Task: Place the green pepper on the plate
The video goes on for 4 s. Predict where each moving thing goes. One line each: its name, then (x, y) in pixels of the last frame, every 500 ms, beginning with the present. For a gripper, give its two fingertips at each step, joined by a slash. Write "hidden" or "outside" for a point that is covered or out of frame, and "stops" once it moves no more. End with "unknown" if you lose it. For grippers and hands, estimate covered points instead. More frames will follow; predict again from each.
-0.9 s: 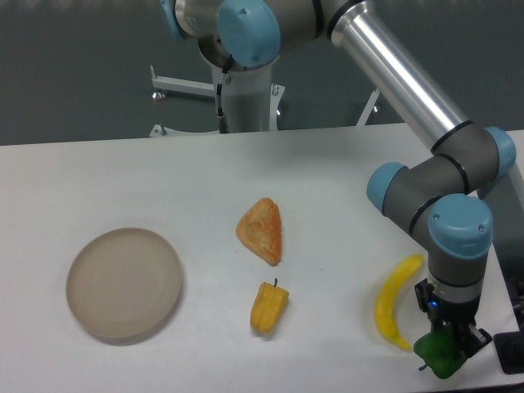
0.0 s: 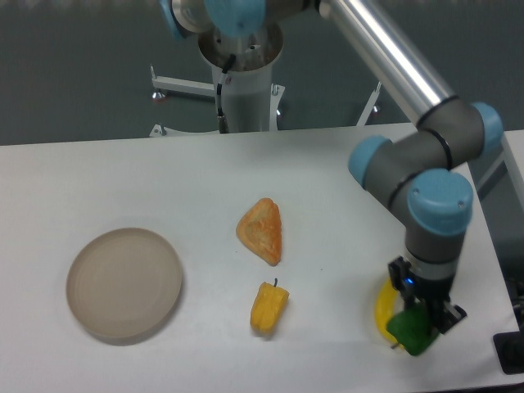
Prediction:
green pepper: (413, 330) (324, 305) (235, 280) (167, 275) (135, 283) (124, 286) (125, 285) (127, 282) (129, 280)
gripper: (430, 327)/(417, 314) (339, 277)/(324, 267) (250, 250)/(235, 242) (168, 275)/(153, 269) (146, 271)/(131, 266) (136, 278)/(122, 271) (137, 277)/(121, 270) (147, 278)/(110, 262) (183, 276)/(142, 257)

